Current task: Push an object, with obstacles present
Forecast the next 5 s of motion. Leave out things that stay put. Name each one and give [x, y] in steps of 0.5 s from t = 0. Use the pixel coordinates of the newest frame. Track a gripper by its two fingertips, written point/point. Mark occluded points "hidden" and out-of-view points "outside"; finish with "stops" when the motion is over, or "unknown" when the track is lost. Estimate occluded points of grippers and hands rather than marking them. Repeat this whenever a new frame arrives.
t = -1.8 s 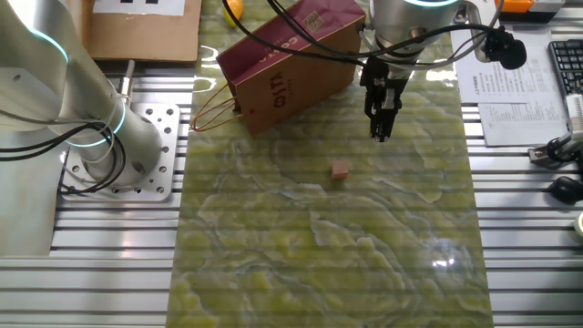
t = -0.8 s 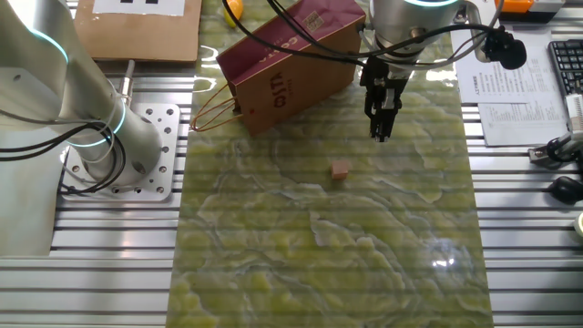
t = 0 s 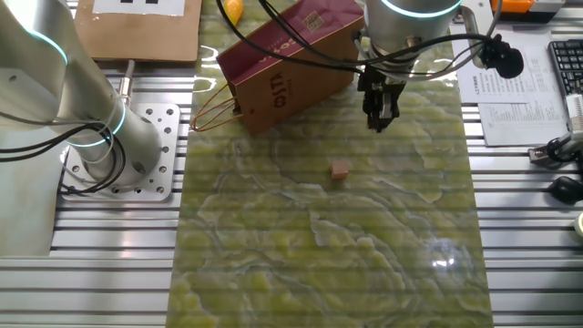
gripper: [369, 97]/[373, 127] [371, 109]/[372, 117] [371, 113]/[371, 113] [371, 113]/[371, 113] [371, 112]/[371, 112] [371, 112]/[371, 112] [371, 112]/[371, 112] [371, 112]/[371, 112] [371, 112]/[371, 112] [371, 116]/[371, 116] [369, 119]/[369, 119]

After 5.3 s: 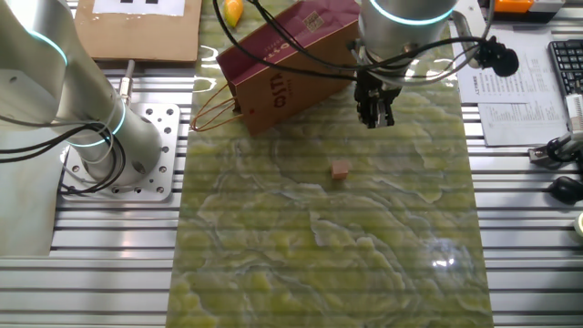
gripper: [365, 119]/[365, 119] [365, 119]/[365, 119] [363, 128]/[363, 128] [364, 137]/[364, 137] [365, 138]/[365, 138] [361, 141]/[361, 141] [352, 151]/[352, 151] [351, 152]/[351, 152] [348, 149]/[351, 155] [346, 157]/[346, 158] [337, 159]/[337, 159]

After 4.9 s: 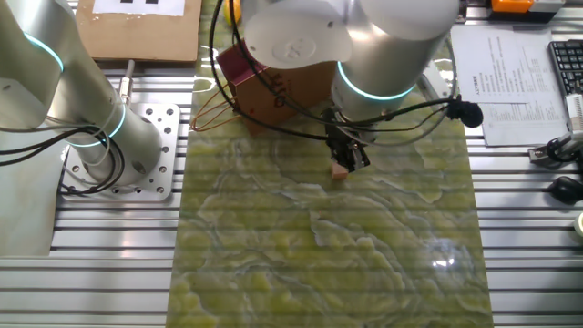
small wooden cube: [340, 169] hidden hidden hidden hidden hidden hidden hidden hidden [365, 161] [365, 161]
gripper: [336, 159]/[336, 159] [336, 162]/[336, 162] [331, 171]/[331, 171] [330, 171]/[330, 171] [322, 175]/[322, 175] [326, 176]/[326, 176] [336, 174]/[336, 174] [344, 167]/[344, 167] [357, 161]/[357, 161] [366, 154]/[366, 154] [361, 155]/[361, 155]

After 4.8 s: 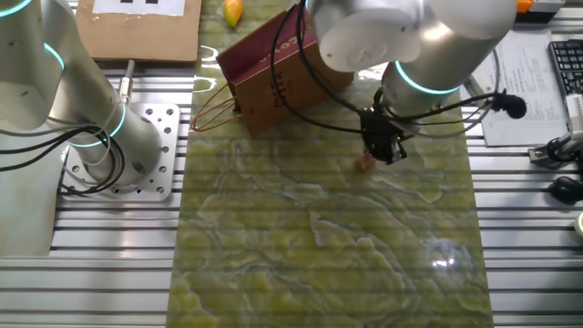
small wooden cube: [365, 161] hidden hidden hidden hidden hidden [396, 146] [396, 146] hidden hidden hidden
gripper: [368, 154]/[368, 154] [346, 163]/[346, 163] [350, 164]/[350, 164] [363, 159]/[363, 159] [373, 156]/[373, 156] [386, 145]/[386, 145] [388, 143]/[388, 143] [388, 144]/[388, 144] [382, 145]/[382, 145] [384, 151]/[384, 151] [396, 145]/[396, 145]

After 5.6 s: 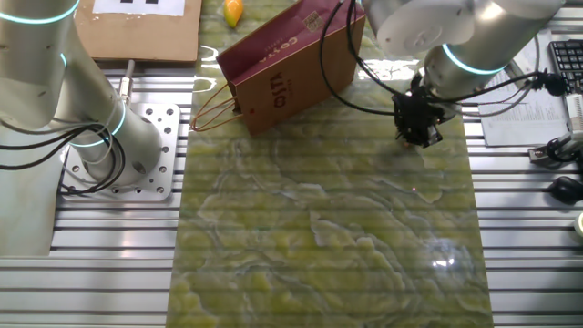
small wooden cube: [408, 138] [408, 138] [408, 138] [407, 137] [404, 132] [399, 125] [395, 118] [393, 113] [393, 113] hidden hidden
gripper: [400, 139]/[400, 139] [403, 146]/[403, 146] [419, 150]/[419, 150] [418, 146]/[418, 146] [411, 140]/[411, 140] [407, 133]/[407, 133] [403, 123]/[403, 123] [405, 122]/[405, 122] [390, 122]/[390, 122] [383, 121]/[383, 121] [394, 114]/[394, 114]

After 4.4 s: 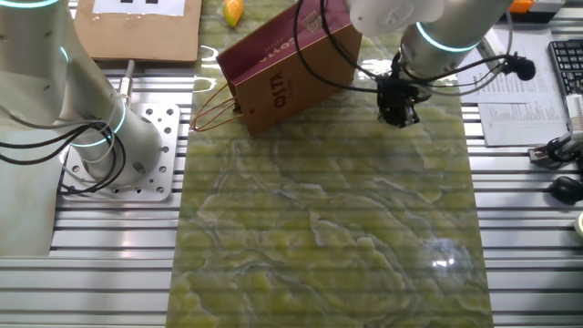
small wooden cube: hidden hidden [408, 105] [408, 105] [408, 105] [406, 101] [404, 94] [401, 87] [394, 75] [387, 64] [385, 60]
gripper: [382, 121]/[382, 121] [388, 118]/[388, 118] [400, 108]/[400, 108] [404, 105]/[404, 105] [415, 114]/[415, 114] [410, 105]/[410, 105] [405, 98]/[405, 98] [405, 99]/[405, 99] [400, 85]/[400, 85] [392, 69]/[392, 69] [393, 69]/[393, 69]

